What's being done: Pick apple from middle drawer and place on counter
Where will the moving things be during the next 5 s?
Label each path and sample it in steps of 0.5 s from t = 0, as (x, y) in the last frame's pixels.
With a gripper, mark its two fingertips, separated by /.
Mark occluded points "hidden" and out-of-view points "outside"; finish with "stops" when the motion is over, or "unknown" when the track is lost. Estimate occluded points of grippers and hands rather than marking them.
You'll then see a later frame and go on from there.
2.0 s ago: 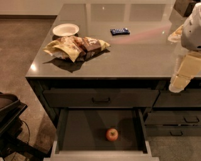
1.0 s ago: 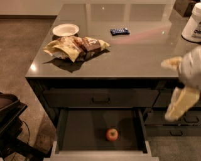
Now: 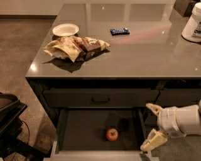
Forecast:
robot gripper with yellow fingers: (146, 105)/(142, 149) (143, 107)/(137, 147) (137, 108)/(130, 145) (132, 111)/(125, 145) (127, 114)/(118, 146) (122, 118)/(112, 147) (120, 120)/(109, 148) (118, 117)/(106, 144) (117, 116)/(106, 143) (117, 118)/(106, 144) (118, 120)/(106, 145)

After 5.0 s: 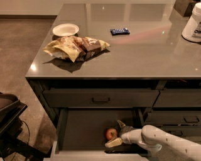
red apple: (112, 135) (112, 135) (112, 134) (112, 134) (112, 136) (115, 138) (123, 139) (123, 135) (130, 133) (140, 131) (144, 130)
robot gripper with yellow fingers: (118, 120)/(106, 145) (116, 123)/(104, 145) (112, 126)/(104, 140) (111, 127)/(105, 139) (111, 129)/(105, 141) (114, 130)/(108, 144) (123, 131)/(116, 146) (124, 128)/(116, 142) (129, 125)/(122, 141) (138, 122)/(131, 141) (143, 120)/(135, 141)

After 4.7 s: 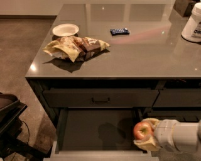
red apple: (144, 131) (145, 130) (142, 117) (135, 95) (131, 85) (132, 79) (129, 65) (125, 55) (122, 54) (120, 54) (120, 54)
robot gripper with yellow fingers: (142, 121)/(134, 142) (144, 119)/(135, 140) (141, 105)/(134, 129) (133, 82)/(128, 109) (128, 72)/(123, 99) (129, 66)/(124, 93) (126, 53)/(123, 78) (121, 44)/(119, 67) (118, 43)/(116, 65) (117, 44)/(114, 65) (116, 43)/(114, 65)

